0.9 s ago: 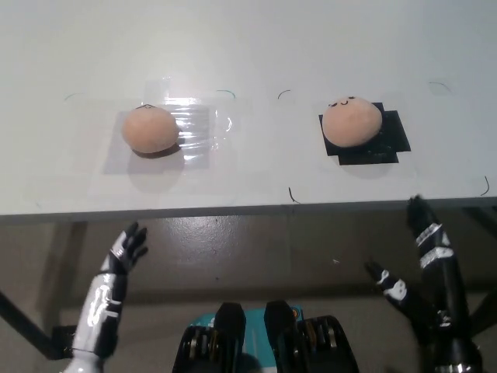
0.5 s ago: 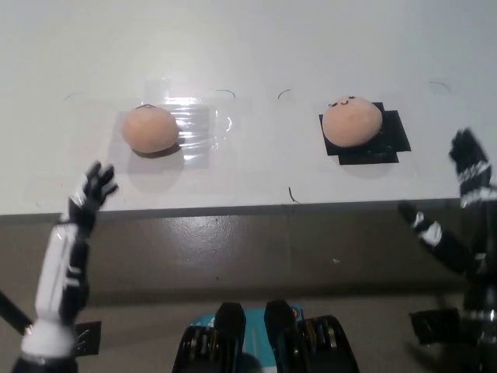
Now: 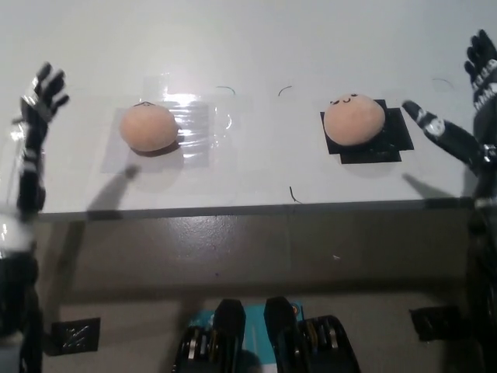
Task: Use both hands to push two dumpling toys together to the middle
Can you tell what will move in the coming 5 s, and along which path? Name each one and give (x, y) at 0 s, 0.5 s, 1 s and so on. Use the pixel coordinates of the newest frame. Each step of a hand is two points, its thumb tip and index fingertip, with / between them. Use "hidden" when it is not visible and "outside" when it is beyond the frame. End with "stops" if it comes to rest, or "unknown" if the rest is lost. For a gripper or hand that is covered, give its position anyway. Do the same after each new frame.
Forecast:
peach plush dumpling toy: (148, 127) (148, 126) (149, 126) (160, 128) (185, 135) (228, 147) (240, 147) (236, 152) (224, 146) (217, 144) (217, 145)
peach plush dumpling toy: (354, 120) (355, 119) (355, 118) (353, 118) (335, 119) (304, 120) (297, 122) (273, 127) (279, 123) stops
left hand: (34, 129)/(47, 64) (70, 86)/(85, 38) (112, 83)/(125, 50) (125, 111)/(138, 77) (150, 129)/(164, 92) (197, 126)/(211, 88) (241, 87)/(240, 76) (241, 85)/(240, 74) (209, 69)/(208, 54) (176, 52)/(178, 22) (140, 190)/(154, 123)
right hand: (405, 103)/(482, 32) (395, 93)/(455, 47) (383, 98)/(432, 68) (355, 107)/(402, 76) (321, 114)/(365, 80) (288, 118)/(332, 78) (281, 120)/(327, 79) (256, 141)/(298, 103) (309, 126)/(353, 74) (362, 88)/(423, 21) (383, 182)/(445, 98)

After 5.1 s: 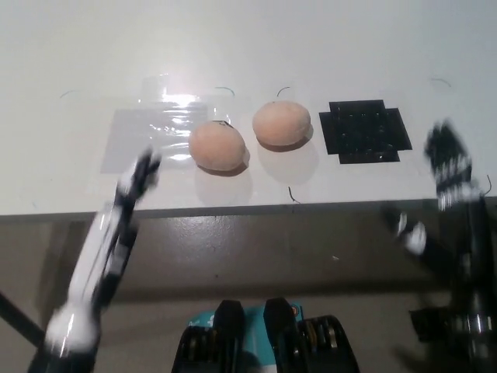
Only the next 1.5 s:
left hand: (133, 225)/(149, 151) (106, 314)/(126, 262) (89, 329)/(109, 285) (87, 314)/(107, 268)
right hand: (385, 210)/(446, 122) (364, 335)/(408, 263) (366, 337)/(405, 277) (361, 313)/(401, 251)

